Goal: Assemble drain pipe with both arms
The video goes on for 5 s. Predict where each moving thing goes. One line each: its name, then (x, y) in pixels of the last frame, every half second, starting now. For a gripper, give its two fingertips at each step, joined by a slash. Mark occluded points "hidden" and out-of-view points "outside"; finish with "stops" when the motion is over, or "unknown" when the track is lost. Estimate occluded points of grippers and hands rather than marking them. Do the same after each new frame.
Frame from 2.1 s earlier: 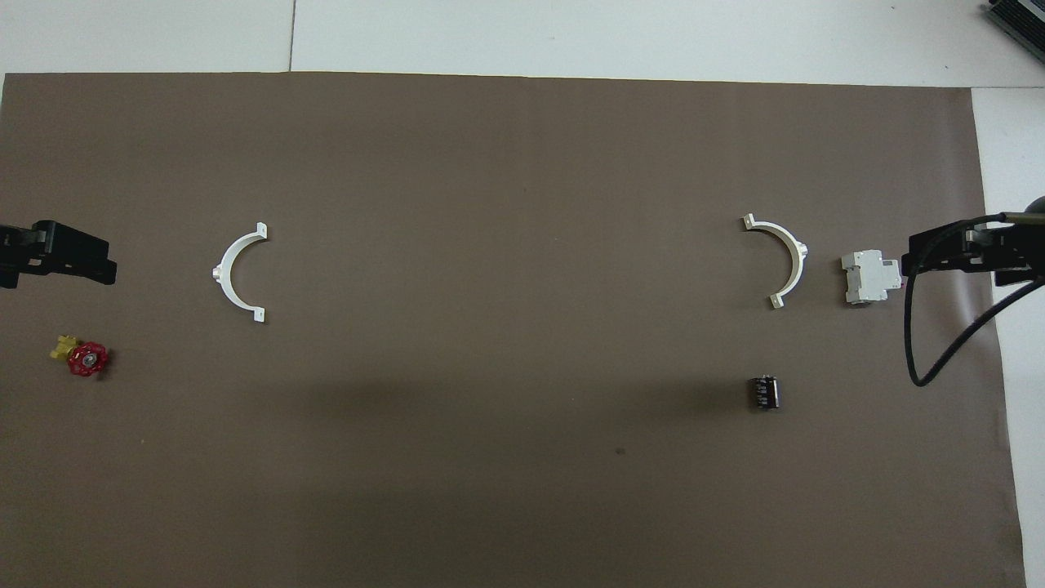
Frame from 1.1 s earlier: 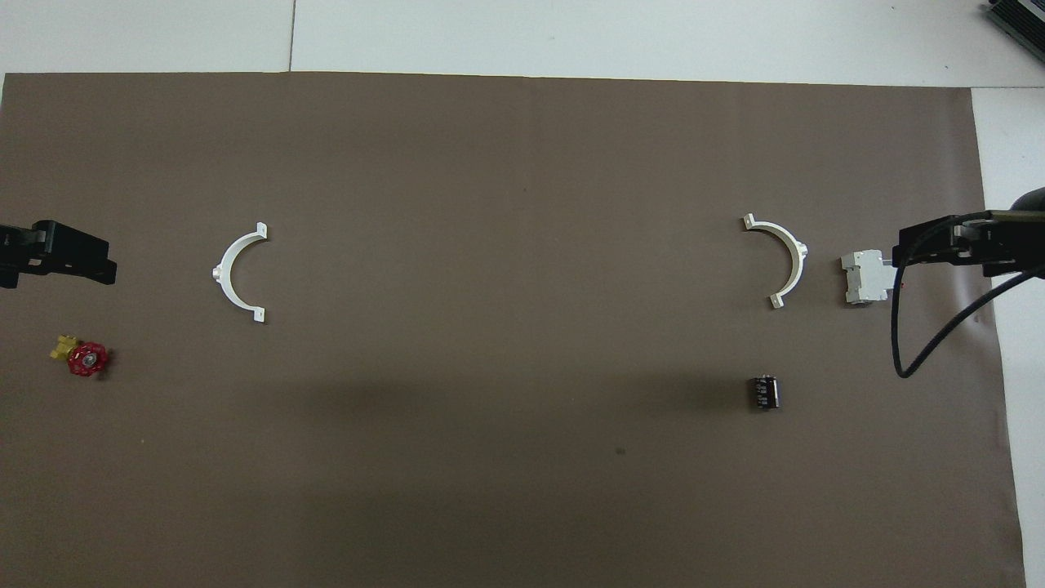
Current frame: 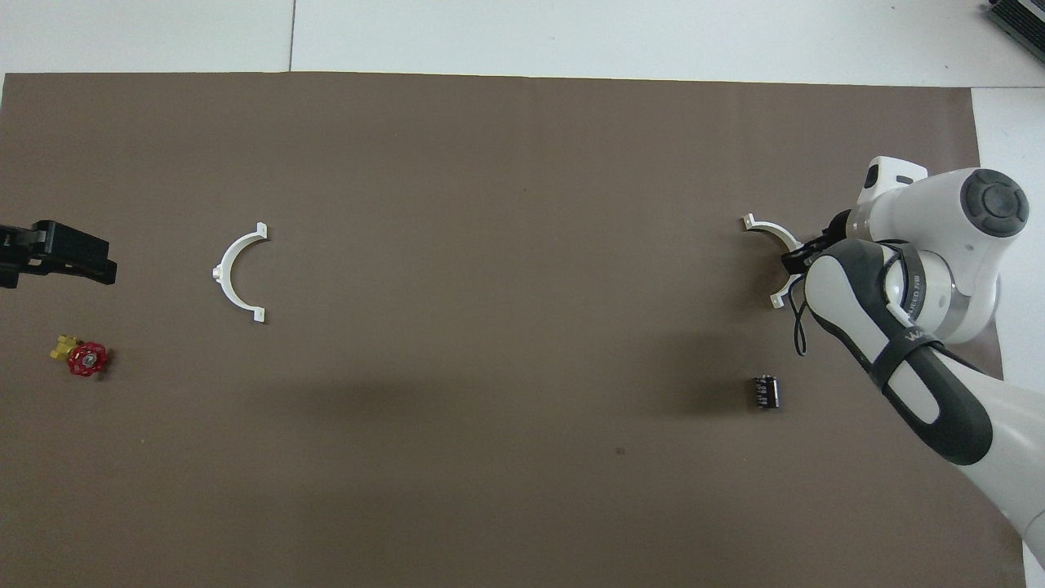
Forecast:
white half-ring pipe clamp: (779, 260) (779, 263) (737, 242) (628, 267) (549, 292) (525, 306) stops
robot's left gripper: (99, 270)/(5, 275) (99, 270)/(5, 275) (99, 270)/(5, 275) (99, 270)/(5, 275) (104, 270)/(10, 274) (102, 271)/(7, 275) (102, 272)/(6, 275) (120, 238)/(30, 245) (190, 239)/(117, 252) (231, 251)/(172, 266) (246, 257)/(189, 273)
robot's right gripper: (829, 233)/(789, 257) (802, 240)/(792, 246) (766, 228)/(755, 233) (623, 267)/(610, 269) (564, 293)/(551, 294) (547, 304)/(535, 305) (550, 307)/(529, 308) (594, 281)/(534, 281) (787, 254)/(714, 247) (933, 294)/(857, 286) (1005, 298)/(925, 290)

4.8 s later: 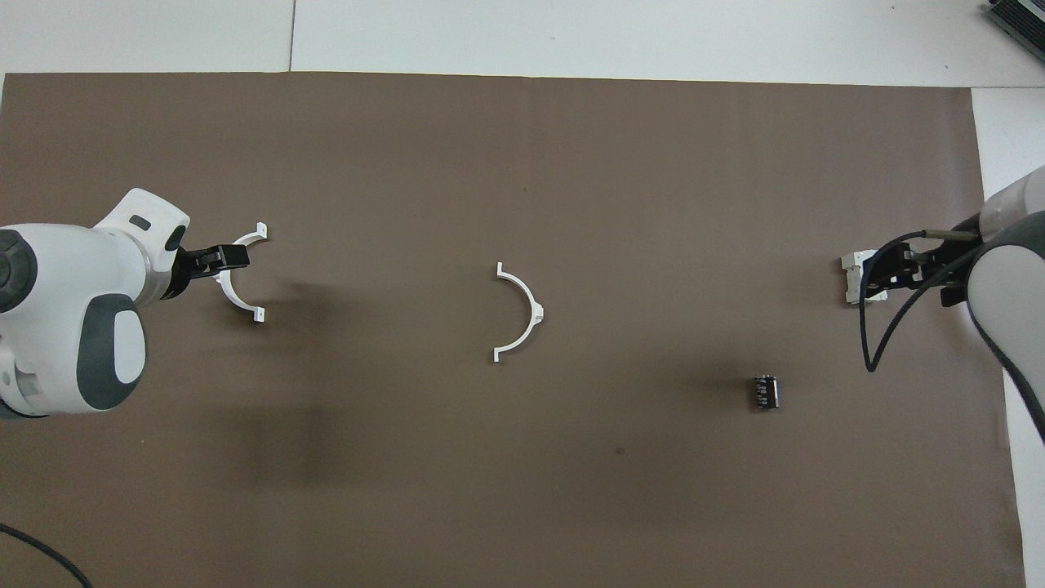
white half-ring pipe clamp: (240, 273) (241, 272) (245, 267) (291, 264) (386, 272) (438, 280) (450, 296) (461, 312) (469, 312) stops
robot's left gripper: (239, 255)/(181, 271) (256, 263)/(200, 278) (241, 267)/(215, 274) (233, 244)/(221, 247) (362, 261)/(350, 266) (419, 280)/(408, 283) (439, 296)/(427, 299) (449, 313)/(437, 316) (455, 313)/(443, 316) stops
robot's right gripper: (985, 303)/(909, 294) outside/(959, 287) (1011, 280)/(919, 279) (1014, 288)/(923, 289) stops

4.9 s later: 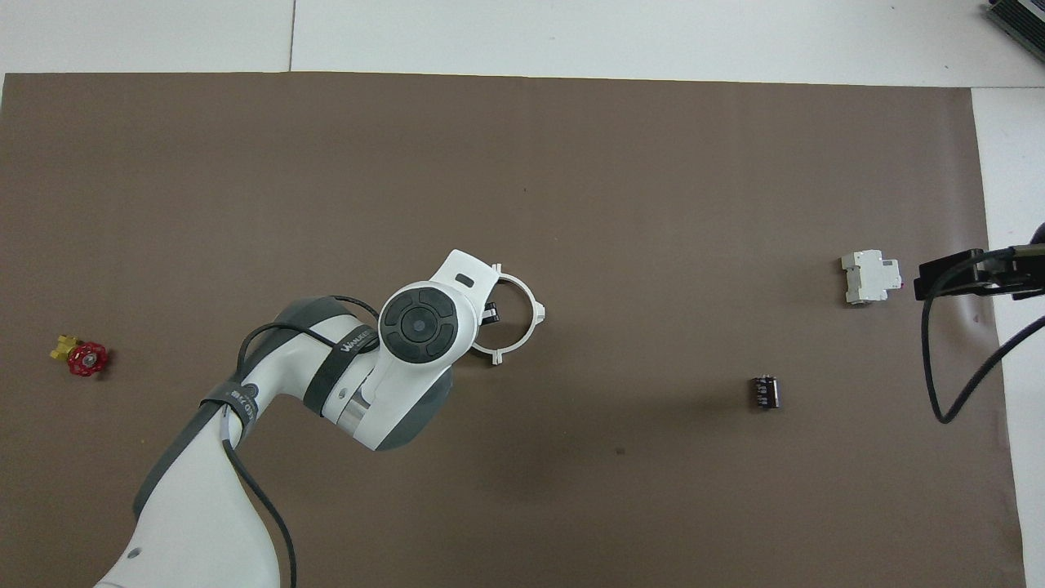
robot's left gripper: (461, 315)/(449, 318) (474, 312)/(433, 324) (391, 282)/(324, 297) (136, 257)/(42, 264) (133, 273)/(38, 278) (119, 323)/(21, 330) (136, 308)/(46, 311) (140, 286)/(49, 294) (138, 282)/(47, 291) (133, 265)/(42, 274) (139, 258)/(48, 267)

